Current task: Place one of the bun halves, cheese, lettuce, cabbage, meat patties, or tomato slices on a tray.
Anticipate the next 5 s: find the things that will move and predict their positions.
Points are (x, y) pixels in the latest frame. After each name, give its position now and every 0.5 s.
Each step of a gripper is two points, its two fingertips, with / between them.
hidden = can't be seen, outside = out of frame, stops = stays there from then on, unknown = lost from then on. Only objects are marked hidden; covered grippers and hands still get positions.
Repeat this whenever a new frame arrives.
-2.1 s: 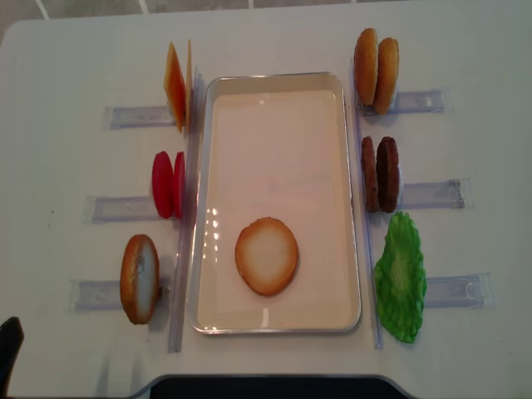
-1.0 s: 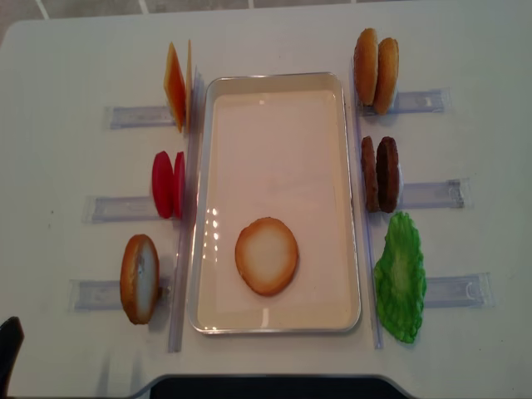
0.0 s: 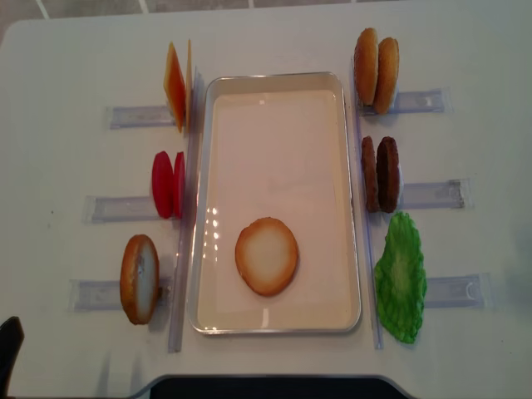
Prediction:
green lettuce leaf: (403, 275) (403, 275) (403, 275) (403, 275) (403, 275) (403, 275) (403, 275) (404, 271) (399, 254) (358, 215) (297, 196)
right gripper: outside (521, 212)/(530, 218) (482, 224)/(507, 230) (432, 240)/(475, 246) (405, 253)/(447, 256) (399, 251)/(439, 252) (401, 257)/(429, 257) (412, 255)/(419, 255) (408, 240)/(415, 239) (364, 201)/(370, 202) (297, 183)/(302, 183)

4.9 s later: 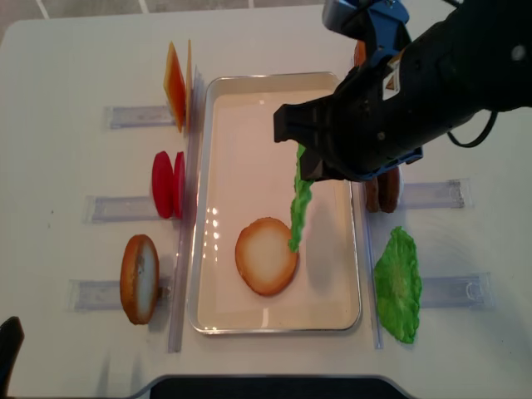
green lettuce leaf: (301, 193) (274, 212) (246, 232) (235, 244) (247, 252) (255, 254) (264, 255) (269, 255) stops
right gripper: (302, 180)/(307, 180) (274, 199)/(279, 199) (246, 219)/(251, 219) (237, 229)/(243, 230) (252, 233)/(258, 237) (266, 233)/(276, 236) (279, 235)/(307, 234) (288, 228)/(327, 224) (293, 180)/(336, 170) (319, 129)/(361, 122) (406, 59)/(448, 56)

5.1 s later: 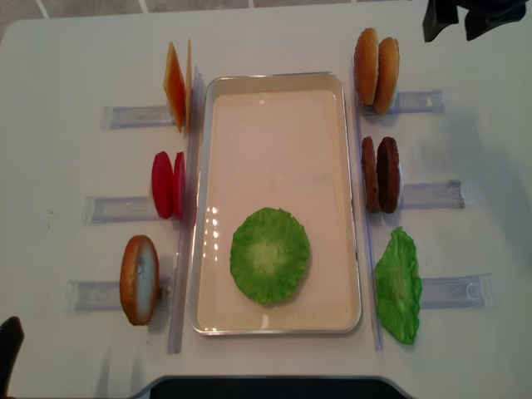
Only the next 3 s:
right gripper: (427, 42)/(469, 40) (488, 61)/(530, 60) outside outside outside outside outside

